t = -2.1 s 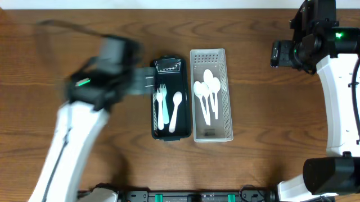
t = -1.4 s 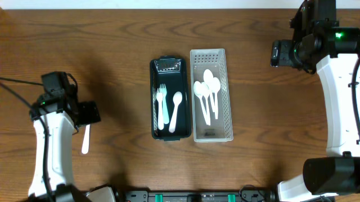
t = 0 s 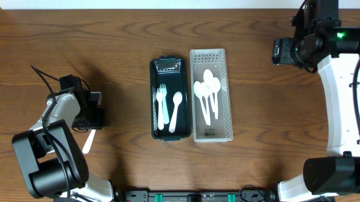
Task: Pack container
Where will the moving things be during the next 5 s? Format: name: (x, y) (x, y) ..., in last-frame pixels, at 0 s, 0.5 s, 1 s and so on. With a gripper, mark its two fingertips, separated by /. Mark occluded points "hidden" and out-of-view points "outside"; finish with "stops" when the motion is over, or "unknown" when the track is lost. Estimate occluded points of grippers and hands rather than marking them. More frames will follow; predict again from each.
white plastic fork: (92, 135) (94, 131) (101, 100) (158, 85) (173, 93) (173, 96) stops
robot's left gripper: (94, 126)/(100, 126) (95, 123)/(97, 123) (105, 89)/(106, 89) (164, 70)/(165, 70) (176, 86)/(177, 86) (168, 90)/(183, 92) (129, 35)/(161, 36) (69, 23)/(100, 18) (76, 59)/(107, 54) (88, 97)/(121, 96) (92, 109)/(123, 108)
robot's right gripper: (275, 54)/(301, 57) (275, 55)/(301, 57) (275, 53)/(301, 56) (275, 53)/(301, 56) (275, 54)/(301, 56) (275, 54)/(301, 56) (266, 18)/(298, 20) (253, 7)/(283, 8) (264, 39)/(295, 43) (284, 84)/(316, 92) (279, 108)/(310, 114)

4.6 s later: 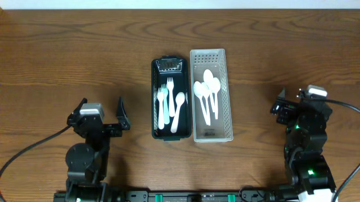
robot's left gripper: (86, 99)/(120, 98) (94, 113)/(125, 113) (99, 136)/(128, 136) (99, 141)/(128, 141) (100, 141)/(128, 141) (100, 141)/(128, 141) (99, 141)/(128, 141) (84, 112)/(117, 109) (90, 115)/(121, 113) stops
robot's right gripper: (284, 90)/(316, 98) (278, 112)/(309, 118) (282, 122)/(315, 129) (282, 113)/(316, 119) (271, 109)/(299, 115) (267, 110)/(294, 114) (267, 110)/(294, 114) (267, 110)/(294, 114) (267, 110)/(294, 114) (267, 110)/(294, 114) (264, 113)/(297, 111)

